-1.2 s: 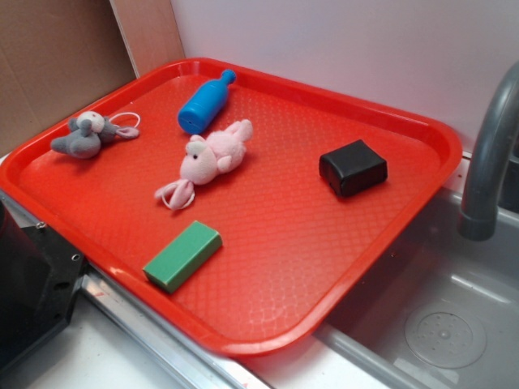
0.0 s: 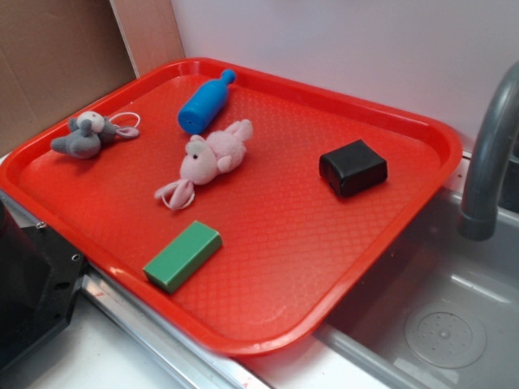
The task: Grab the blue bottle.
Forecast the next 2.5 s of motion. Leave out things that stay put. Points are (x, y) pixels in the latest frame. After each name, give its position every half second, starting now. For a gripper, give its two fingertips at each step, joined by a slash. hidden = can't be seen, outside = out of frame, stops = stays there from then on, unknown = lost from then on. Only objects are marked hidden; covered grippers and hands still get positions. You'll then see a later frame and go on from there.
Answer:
blue plastic bottle: (205, 104) (205, 104) (205, 104) (194, 93) (176, 74) (161, 59)
robot's right gripper: outside (175, 32)/(228, 40) (183, 90)/(232, 101) (188, 109)/(226, 117) (186, 109)/(223, 117) (142, 45)/(184, 50)

